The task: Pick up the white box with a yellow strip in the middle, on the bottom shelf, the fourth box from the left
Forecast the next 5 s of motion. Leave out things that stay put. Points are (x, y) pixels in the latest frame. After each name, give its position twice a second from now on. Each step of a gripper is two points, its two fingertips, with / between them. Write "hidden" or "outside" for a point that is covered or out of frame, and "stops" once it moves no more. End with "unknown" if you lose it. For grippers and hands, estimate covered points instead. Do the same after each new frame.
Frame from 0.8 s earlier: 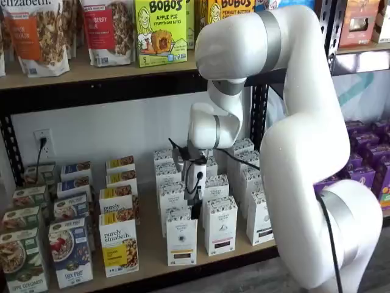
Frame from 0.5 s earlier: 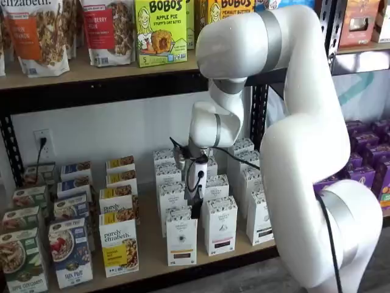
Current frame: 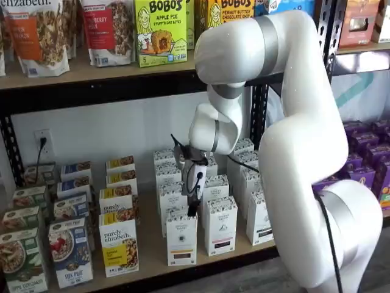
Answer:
white box with yellow strip: (182, 237) (182, 237) (182, 237) (182, 237) (182, 237) (182, 237) (182, 237) (181, 238) (181, 239) (184, 242) (188, 247)
gripper: (192, 213)/(186, 195) (190, 215)/(185, 197) (191, 218)/(185, 200) (190, 223)/(184, 206) (190, 226)/(184, 209) (188, 227)/(183, 211) (187, 228)/(183, 214) (187, 227)/(183, 216) (186, 226)/(183, 216) (188, 227)/(184, 217) (194, 231)/(190, 221)

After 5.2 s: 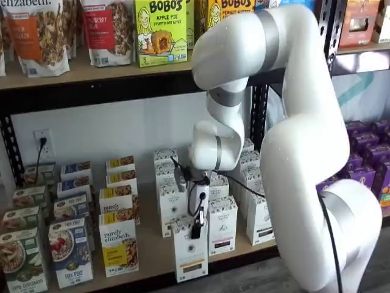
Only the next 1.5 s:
white box with yellow strip: (190, 248) (193, 243) (195, 238) (198, 233)
gripper: (196, 234)/(192, 223) (201, 239)/(197, 227) (205, 233)/(200, 220) (205, 216)/(200, 203)

